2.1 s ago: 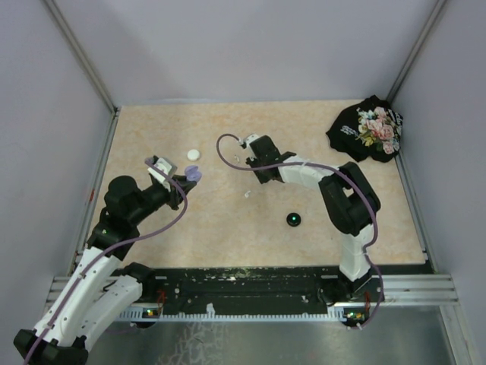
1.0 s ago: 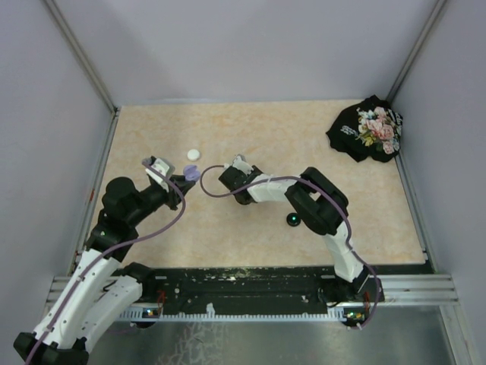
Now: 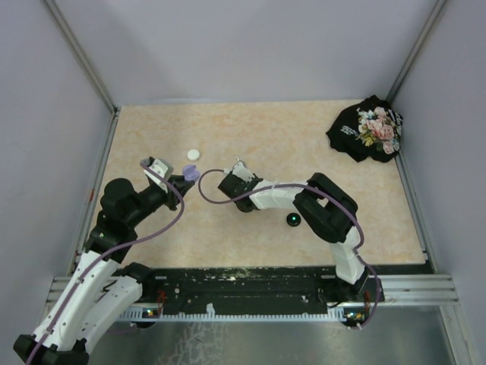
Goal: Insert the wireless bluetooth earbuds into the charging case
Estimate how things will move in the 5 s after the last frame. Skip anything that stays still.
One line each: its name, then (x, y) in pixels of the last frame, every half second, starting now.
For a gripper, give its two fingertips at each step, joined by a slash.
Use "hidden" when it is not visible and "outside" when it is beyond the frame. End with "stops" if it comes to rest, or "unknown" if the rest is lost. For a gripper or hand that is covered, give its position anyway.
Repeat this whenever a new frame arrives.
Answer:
purple charging case: (191, 173) (191, 173) (191, 173) (191, 173) (191, 173) (191, 173) (194, 175) (202, 179) (215, 177) (227, 174) (231, 174)
robot's left gripper: (190, 178)/(193, 180) (190, 178)/(193, 180) (190, 178)/(193, 181) (190, 178)/(193, 180) (190, 178)/(192, 180) (190, 178)/(192, 180) (192, 181)/(195, 183) (202, 184)/(204, 187) (214, 180)/(216, 184) (228, 179)/(230, 183) (232, 177)/(234, 181)
robot's right gripper: (268, 195)/(270, 193) (259, 205)/(263, 202) (261, 207)/(267, 201) (260, 211)/(265, 207) (260, 210)/(264, 208) (258, 206)/(263, 204) (260, 202)/(263, 201) (255, 186)/(257, 185) (244, 173)/(246, 172) (241, 181)/(242, 181) (236, 184)/(237, 185)

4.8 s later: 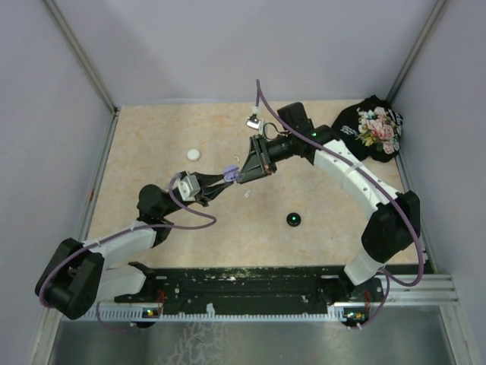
robot's right gripper: (237, 182)/(238, 182) (234, 183)/(235, 184) (233, 182)/(234, 182) (234, 184)/(235, 185) (234, 185)/(236, 185) (232, 179)/(234, 180) (232, 175)/(239, 178) (234, 170)/(241, 169) (230, 173)/(235, 170) (226, 181)/(231, 178) (222, 185)/(227, 181)

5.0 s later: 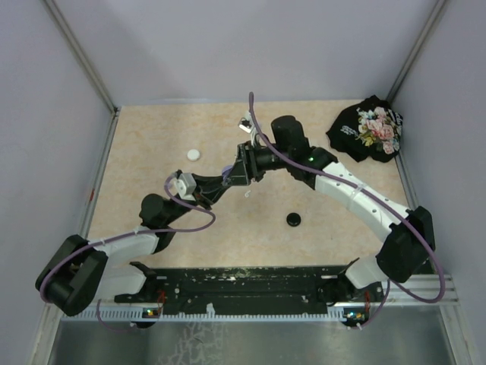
purple charging case: (229, 173) (222, 172) (225, 181) (226, 188) (226, 187) (227, 186) (228, 186) (228, 189) (238, 187) (244, 186) (248, 185)
purple earbud: hidden (225, 173) (228, 184) (230, 191) (230, 190) (231, 189) (231, 189) (232, 192) (241, 190) (248, 189) (252, 188)
robot's left gripper: (231, 178)/(233, 181) (222, 176)/(224, 179) (224, 187)/(225, 191) (226, 192)/(226, 196) (225, 190)/(226, 194) (227, 190)/(227, 194) (228, 191)/(228, 195) (227, 188)/(228, 197) (209, 172)/(219, 183) (180, 180)/(195, 181) (165, 180)/(176, 180)
robot's right gripper: (222, 184)/(228, 180) (238, 193)/(244, 179) (238, 199)/(241, 182) (233, 195)/(234, 182) (231, 198)/(231, 186) (230, 197)/(229, 188) (229, 197)/(228, 190) (229, 197)/(229, 191) (238, 194)/(239, 188) (249, 194)/(250, 189) (253, 192)/(255, 187)

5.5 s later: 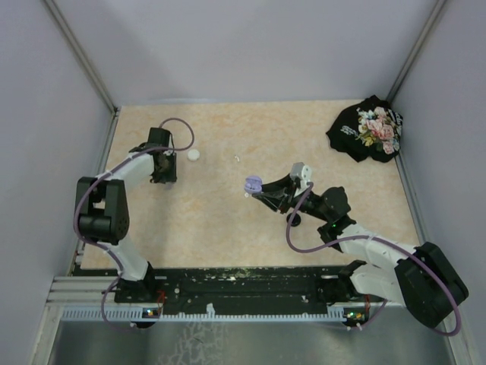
purple charging case: (253, 185) (253, 185) (253, 185) (253, 186) (253, 186) (253, 186) (253, 186) (247, 191) (243, 188) (237, 180) (235, 172)
purple earbud: (257, 188) (257, 188) (257, 188) (257, 189) (257, 189) (257, 189) (257, 189) (250, 194) (246, 191) (239, 184) (238, 176)
purple earbud: (169, 185) (170, 183) (170, 181) (172, 181) (172, 183) (172, 183) (172, 184) (182, 181) (193, 176) (206, 171) (230, 175)
robot's left gripper: (165, 182)/(172, 182) (166, 186)/(172, 185) (166, 178)/(173, 178) (169, 179)/(176, 180) (168, 184)/(176, 184) (169, 185)/(172, 185) (170, 186)/(172, 185) (182, 177)/(184, 177) (194, 171)/(196, 170) (206, 168)/(207, 168) (229, 172)/(230, 172)
robot's right gripper: (253, 192)/(255, 187) (253, 192)/(255, 187) (253, 192)/(255, 187) (253, 193)/(255, 188) (253, 194)/(256, 189) (253, 194)/(256, 189) (253, 194)/(256, 189) (250, 198)/(252, 193) (243, 196)/(246, 191) (235, 188)/(238, 183) (232, 179)/(236, 174)

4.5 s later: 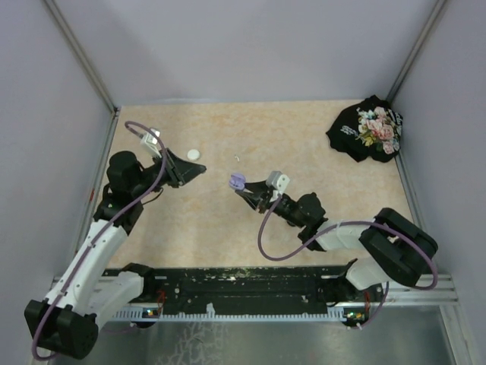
purple charging case: (237, 181) (235, 172) stops
purple earbud: (204, 170) (230, 175) (232, 173) hidden hidden hidden hidden hidden (232, 173) stops
robot's left gripper: (204, 168)/(205, 167) (229, 172)/(230, 172) (233, 170)/(234, 170) (234, 170)/(235, 170) (235, 172)/(236, 172) (232, 172)/(233, 172) (231, 172)/(232, 172) (228, 173)/(231, 172) (227, 173)/(232, 173) (230, 181)/(236, 181) (233, 182)/(240, 183)
robot's right gripper: (236, 189)/(239, 184) (232, 180)/(235, 174) stops

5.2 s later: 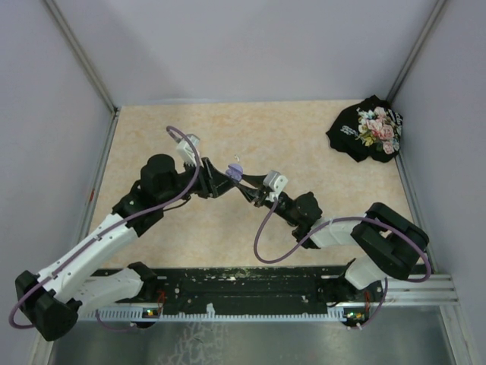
purple charging case: (235, 173) (235, 173) (235, 173) (235, 175) (234, 180) (233, 183) (235, 189) (253, 183) (281, 188) (294, 196) (294, 201)
robot's left gripper: (229, 180)/(238, 182) (232, 180)/(240, 183) (239, 184)/(246, 187) (231, 172)/(244, 179) (220, 166)/(235, 177) (234, 180)/(242, 191) (234, 179)/(240, 191) (187, 159)/(211, 168) (162, 174)/(188, 177) (157, 172)/(182, 173) (163, 176)/(186, 174)
robot's right gripper: (232, 179)/(236, 174) (232, 179)/(236, 174) (232, 180)/(236, 175) (231, 183)/(234, 178) (232, 189)/(234, 183) (231, 192)/(233, 186) (231, 194)/(233, 189) (250, 185)/(253, 182) (287, 191)/(291, 191) (291, 205)/(295, 206) (290, 203)/(306, 206)

